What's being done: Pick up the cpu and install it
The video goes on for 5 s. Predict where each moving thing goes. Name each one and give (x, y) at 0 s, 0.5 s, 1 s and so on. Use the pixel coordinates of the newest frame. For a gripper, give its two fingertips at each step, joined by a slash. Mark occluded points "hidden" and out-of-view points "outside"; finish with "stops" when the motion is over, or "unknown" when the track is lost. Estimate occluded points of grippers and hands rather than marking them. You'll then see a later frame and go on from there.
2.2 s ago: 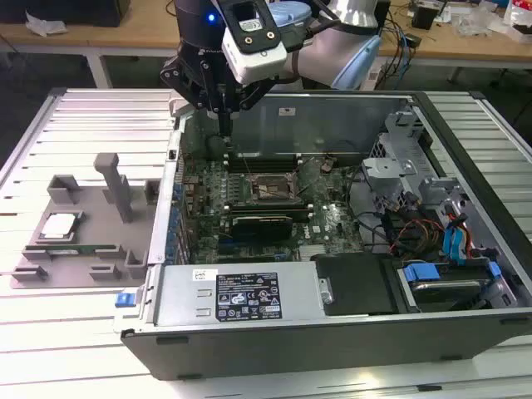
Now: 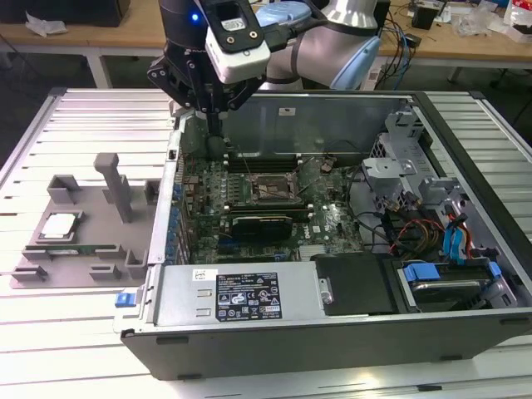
gripper: (217, 137)/(217, 137) (212, 137)/(212, 137) (208, 137)/(207, 137) (201, 137)/(201, 137) (195, 137)/(195, 137) (188, 137)/(187, 137) (179, 135)/(179, 135) (172, 133)/(171, 133) (164, 130)/(164, 130) (159, 128)/(158, 128) (152, 127)/(151, 127)

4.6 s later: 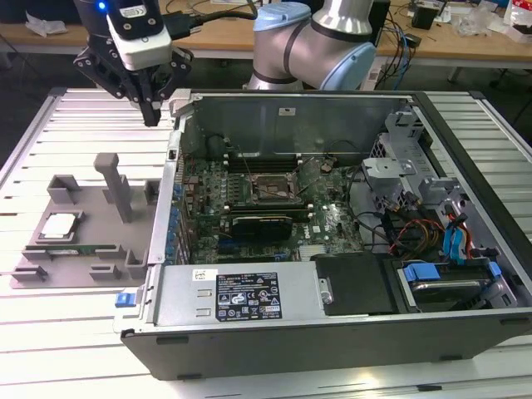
gripper: (158, 128)/(157, 128) (151, 126)/(150, 126) (145, 125)/(144, 125) (142, 124)/(141, 124) (139, 124)/(138, 124) (134, 125)/(134, 125) (126, 126)/(126, 126) (119, 127)/(119, 127) (110, 128)/(109, 128) (102, 129)/(101, 129) (93, 132)/(93, 132)

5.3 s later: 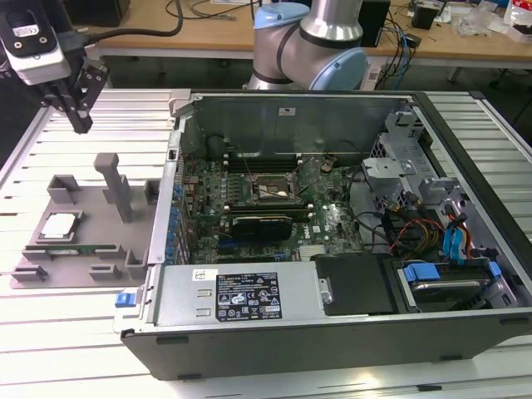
gripper: (90, 134)/(89, 134) (85, 140)/(84, 140) (79, 150)/(79, 150) (74, 159)/(74, 159) (72, 165)/(71, 165) (69, 167)/(69, 167) (69, 167)/(69, 167) (69, 167)/(69, 167) (68, 168)/(67, 168) (65, 174)/(65, 174) (66, 177)/(66, 177)

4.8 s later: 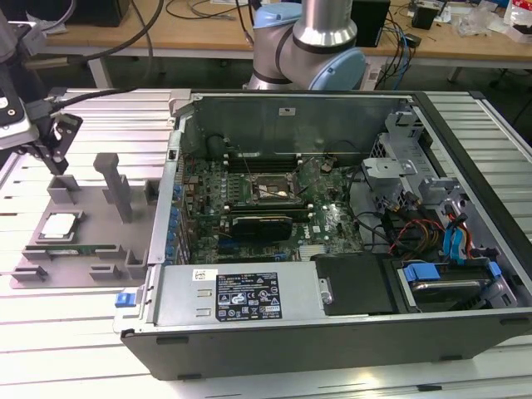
gripper: (66, 176)/(65, 176) (66, 180)/(66, 180) (64, 187)/(64, 187) (63, 191)/(62, 191) (59, 194)/(59, 194) (60, 202)/(60, 202) (59, 211)/(59, 211) (60, 221)/(60, 221) (61, 223)/(61, 223) (62, 223)/(60, 223) (73, 223)/(48, 222)

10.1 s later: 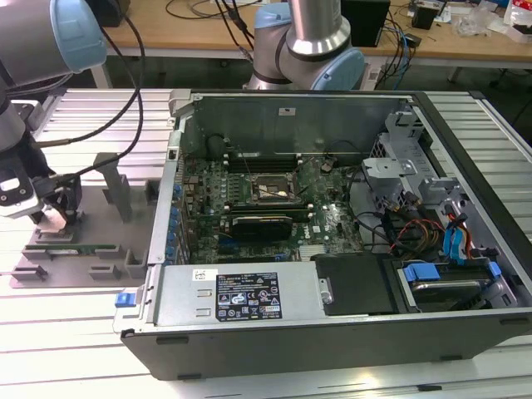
silver square CPU: (53, 220) (50, 218) (47, 214) (41, 205) (35, 196) (27, 187) (22, 180) (16, 170) (9, 159) (6, 149) (2, 140)
gripper: (75, 222)/(47, 222) (73, 221)/(45, 221) (71, 219)/(43, 219) (64, 208)/(35, 208) (59, 200)/(29, 200) (55, 194)/(23, 194) (50, 186)/(18, 186) (44, 179)/(12, 178) (38, 169)/(4, 168) (29, 155)/outside (21, 144)/outside

